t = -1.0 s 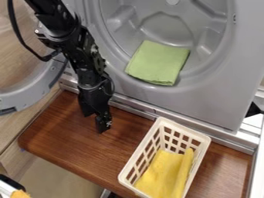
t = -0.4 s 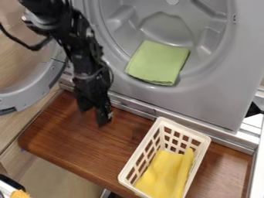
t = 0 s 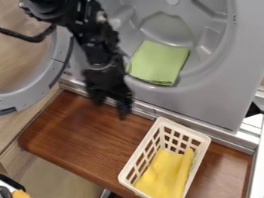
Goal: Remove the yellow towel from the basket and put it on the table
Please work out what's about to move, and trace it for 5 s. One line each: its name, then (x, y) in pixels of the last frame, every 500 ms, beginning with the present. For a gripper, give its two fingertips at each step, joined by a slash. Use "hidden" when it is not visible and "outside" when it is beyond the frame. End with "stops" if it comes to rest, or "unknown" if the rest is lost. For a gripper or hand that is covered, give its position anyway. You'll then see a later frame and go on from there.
yellow towel: (167, 175) (167, 175) (167, 175) (167, 175) (167, 175) (166, 175) (166, 175) (166, 173) (167, 166) (170, 151) (145, 130)
black robot gripper: (99, 105)/(123, 119) (137, 120)/(166, 132) (160, 138)/(189, 149) (160, 150)/(190, 159) (162, 156)/(191, 163) (161, 160)/(190, 167) (165, 161)/(186, 167) (175, 159)/(183, 161) (177, 142)/(185, 145) (175, 123)/(184, 126) (150, 100)/(157, 103)

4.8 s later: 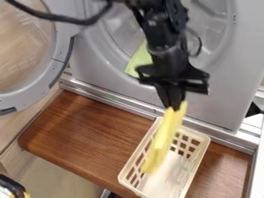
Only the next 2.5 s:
yellow towel: (164, 137) (117, 119) (80, 111) (64, 118) (73, 131) (82, 140)
black robot gripper: (168, 108)/(176, 110) (122, 89)/(129, 92) (86, 81)/(92, 84) (69, 93)/(75, 96) (77, 107)/(83, 110) (87, 114)/(97, 118)

